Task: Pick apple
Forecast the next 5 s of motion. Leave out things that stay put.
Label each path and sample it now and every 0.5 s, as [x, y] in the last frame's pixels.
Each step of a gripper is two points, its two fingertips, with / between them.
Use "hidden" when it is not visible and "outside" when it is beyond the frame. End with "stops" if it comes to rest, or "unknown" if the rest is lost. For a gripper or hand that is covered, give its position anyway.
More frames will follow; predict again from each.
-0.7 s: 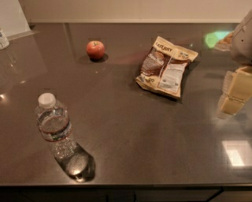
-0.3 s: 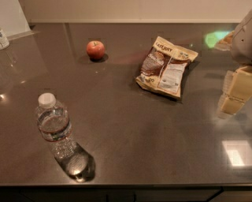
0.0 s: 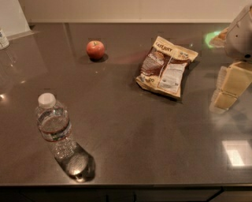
robot gripper: [215, 111]/[210, 43] [194, 99]/[193, 38] [172, 89]/[176, 34] [151, 79]/[158, 31] [130, 70]/[140, 28] [119, 67]/[131, 29] [107, 65]/[122, 30] [97, 64]/[114, 32] [90, 66]/[108, 36] [86, 67]/[104, 39] [85, 67]/[103, 41]

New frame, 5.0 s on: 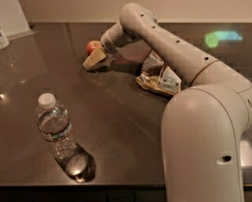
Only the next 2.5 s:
red apple: [96, 50] [97, 48] [98, 47] [101, 43] [107, 34] [112, 22]
robot gripper: [85, 67]/[103, 41] [89, 62]/[104, 41] [93, 57]/[104, 41] [97, 52]/[106, 38] [103, 43]/[112, 28] [109, 33]/[117, 15]

